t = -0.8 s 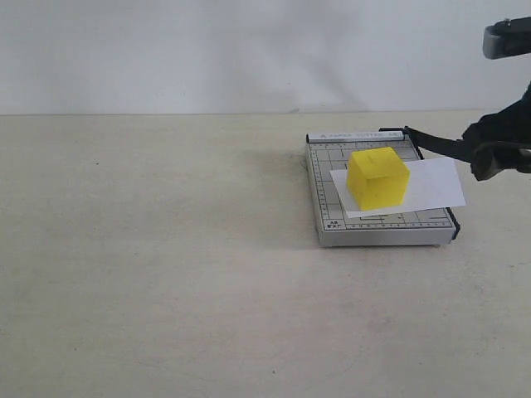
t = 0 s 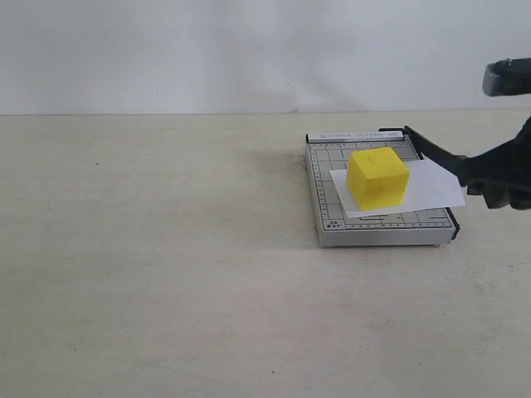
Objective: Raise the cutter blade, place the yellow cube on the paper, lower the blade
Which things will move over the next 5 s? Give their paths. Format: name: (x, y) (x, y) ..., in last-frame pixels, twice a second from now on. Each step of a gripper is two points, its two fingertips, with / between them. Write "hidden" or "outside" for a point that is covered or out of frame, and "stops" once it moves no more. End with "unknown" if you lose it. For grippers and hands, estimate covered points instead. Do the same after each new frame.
black paper cutter blade arm with handle: (470, 170) (467, 197) (465, 206) (463, 217) stops
robot's right gripper: (413, 157)/(430, 154) (412, 194)/(428, 192) (415, 204)/(431, 202) (413, 222)/(428, 220) (407, 233)/(452, 225) (480, 72)/(507, 70) outside outside outside stops

